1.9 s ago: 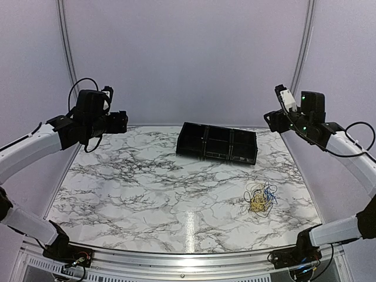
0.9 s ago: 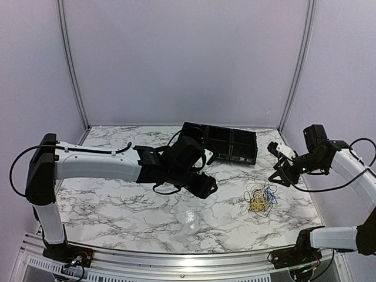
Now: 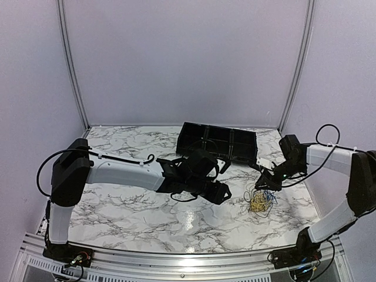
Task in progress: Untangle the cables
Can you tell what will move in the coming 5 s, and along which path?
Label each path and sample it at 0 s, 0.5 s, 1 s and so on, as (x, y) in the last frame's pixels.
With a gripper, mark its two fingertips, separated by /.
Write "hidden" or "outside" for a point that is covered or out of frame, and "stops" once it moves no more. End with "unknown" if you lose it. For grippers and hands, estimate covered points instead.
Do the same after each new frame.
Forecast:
yellow cable: (258, 198) (245, 185) (237, 185) (237, 186) (237, 187) (235, 184) (231, 176) (227, 168) (224, 157) (226, 132) (216, 112)
yellow cable with black sleeve: (258, 200) (247, 196) (237, 195) (236, 196) (236, 196) (234, 195) (228, 193) (222, 191) (219, 189) (219, 190) (220, 194)
yellow cable: (258, 203) (247, 200) (238, 200) (237, 201) (237, 201) (234, 200) (228, 197) (221, 195) (217, 192) (218, 194) (218, 197)
blue cable: (269, 196) (259, 194) (244, 195) (243, 196) (243, 197) (241, 197) (237, 196) (233, 195) (229, 194) stops
black cable: (259, 199) (246, 196) (233, 199) (232, 201) (231, 201) (229, 200) (223, 199) (217, 198) stops
robot's left gripper: (219, 191)/(230, 196) (219, 182)/(231, 189) (216, 159)/(229, 167) (228, 164)/(238, 173) (233, 168)/(238, 173) (226, 164)/(234, 170) (234, 168)/(234, 168) (225, 153)/(225, 153) (221, 117)/(221, 117) (218, 74)/(218, 74) (195, 46)/(195, 46)
robot's right gripper: (256, 188)/(256, 185) (244, 163)/(244, 163) (239, 170)/(239, 169) (240, 170)/(239, 170) (240, 170)/(239, 169) (240, 171)/(240, 170) (240, 172)/(239, 170) (235, 184)/(234, 179) (228, 181)/(228, 180) (225, 175)/(226, 173) (235, 166)/(235, 155)

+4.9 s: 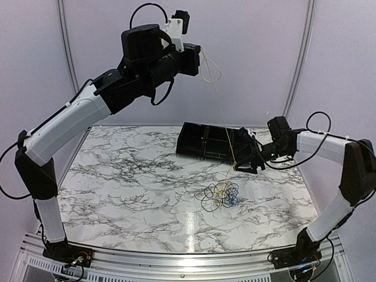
yellow cable: (219, 112) (195, 117) (179, 139) (171, 179) (164, 180) (163, 183) (163, 184) (163, 184) (163, 184) (169, 184) (173, 184)
robot's left gripper: (198, 49)/(198, 49) (172, 60)/(172, 60) (175, 104)/(175, 104) (153, 156)/(153, 156) (149, 159)/(152, 159) (126, 163)/(138, 163) (148, 172)/(159, 171) (150, 175)/(160, 175) (157, 172)/(161, 173) (157, 175)/(162, 178) (156, 176)/(162, 180)
robot's right gripper: (234, 168)/(234, 158) (243, 148)/(242, 140) (241, 159)/(241, 152) (224, 176)/(223, 169) (196, 177)/(196, 172) (175, 177)/(177, 173) (175, 181)/(178, 177) (175, 180)/(177, 177) (176, 182)/(178, 179) (180, 176)/(182, 171) (193, 167)/(194, 160)

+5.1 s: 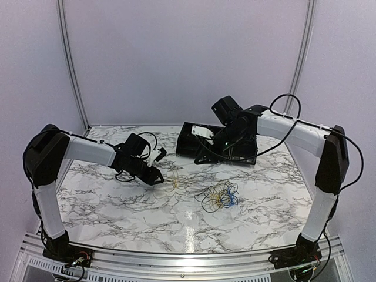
yellow cable: (173, 184) (175, 185) (175, 166) (178, 172) (179, 172) (179, 172) (179, 173) (181, 173) (182, 174) (184, 175) (185, 175)
robot's left gripper: (158, 178)/(163, 181) (164, 182)/(164, 182) (165, 144)/(165, 144) (167, 146)/(167, 146) (167, 146)/(167, 146) (168, 146)/(168, 146) (169, 145)/(169, 145) (173, 146)/(182, 149) (178, 146)/(186, 148) stops
robot's right gripper: (196, 163)/(197, 155) (206, 151)/(208, 144) (193, 155)/(195, 146) (183, 147)/(185, 140) (190, 141)/(190, 140) (187, 145)/(188, 140) (187, 144)/(188, 142) stops

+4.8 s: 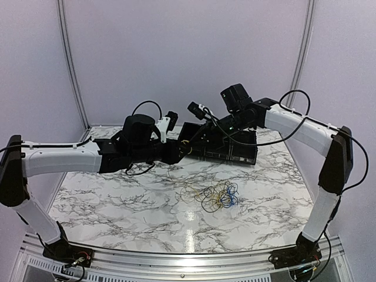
yellow cable: (185, 175) (186, 175) (187, 176) (188, 176) (189, 175) (188, 175) (189, 175) (190, 175) (189, 173) (189, 159) (193, 153)
robot's left gripper: (182, 147)/(189, 149) (177, 145)/(185, 146) (181, 144)/(189, 145) (180, 144)/(187, 143) (182, 144)/(189, 143) (184, 145)/(190, 143) (190, 142)/(195, 140) (186, 143)/(192, 139) (183, 144)/(190, 139) (144, 171)/(154, 165) (134, 151)/(147, 148)
robot's right gripper: (189, 145)/(189, 145) (189, 146)/(189, 146) (190, 146)/(190, 145) (190, 144)/(190, 144) (193, 143)/(193, 143) (193, 143)/(193, 143) (195, 142)/(195, 142) (196, 139)/(196, 139) (195, 136)/(195, 136) (203, 107)/(203, 107) (204, 116)/(204, 116)

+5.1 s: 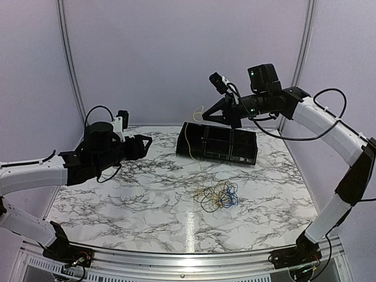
yellow cable: (196, 156) (191, 122) (191, 110) (193, 128) (193, 137) (193, 142) stops
yellow cable with black sleeve: (219, 196) (219, 196) (219, 196) (219, 196) (219, 196) (219, 196) (219, 196) (219, 196) (219, 195) (209, 166) (209, 117)
yellow cable: (217, 199) (217, 199) (217, 199) (217, 199) (217, 199) (217, 199) (217, 199) (217, 199) (217, 199) (209, 182) (205, 180)
blue cable: (230, 197) (230, 197) (230, 197) (230, 197) (230, 197) (230, 197) (230, 197) (230, 197) (230, 197) (217, 192) (214, 188)
black cable: (215, 197) (215, 197) (215, 197) (215, 197) (215, 197) (215, 197) (215, 197) (215, 197) (215, 197) (204, 193) (199, 194)
robot's left gripper: (137, 141)/(151, 140) (135, 146)/(149, 144) (130, 148)/(143, 146) (128, 150)/(141, 146) (120, 157)/(132, 152) (122, 160)/(135, 156) (167, 167)/(178, 169) (184, 178)/(195, 181) (185, 179)/(196, 181) (203, 166)/(215, 169) (209, 178)/(215, 178)
robot's right gripper: (203, 117)/(203, 117) (201, 84)/(201, 84) (199, 75)/(199, 75) (195, 106)/(195, 106) (195, 138)/(196, 138) (197, 142)/(201, 136) (221, 161)/(223, 153) (220, 185)/(221, 177) (219, 184)/(219, 183) (210, 157)/(210, 157) (208, 69)/(208, 69)

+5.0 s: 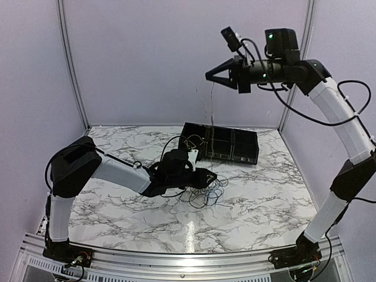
yellow cable with black sleeve: (209, 120) (221, 73) (250, 17) (220, 61) (213, 83) (200, 106) (196, 117) (197, 125) (199, 115) (197, 124) (199, 130)
yellow cable: (205, 180) (199, 186) (193, 192) stops
blue cable: (214, 190) (214, 161) (226, 179) stops
black cable: (199, 194) (198, 193) (188, 196) stops
robot's left gripper: (210, 176)/(216, 177) (198, 193)/(204, 193) (191, 199)/(192, 199) (183, 178)/(193, 180) (162, 179)/(173, 181) (155, 182)/(166, 184) (150, 183)/(160, 184) (148, 184)/(159, 185) (149, 188)/(160, 189) (150, 189)/(161, 190) (144, 191)/(155, 191)
robot's right gripper: (206, 76)/(206, 76) (231, 8)/(232, 8) outside (232, 16)/(232, 16) (211, 48)/(211, 48) (198, 62)/(198, 62) (193, 81)/(193, 81) (191, 104)/(191, 104) (194, 83)/(194, 83) (194, 97)/(194, 96) (197, 111)/(197, 111)

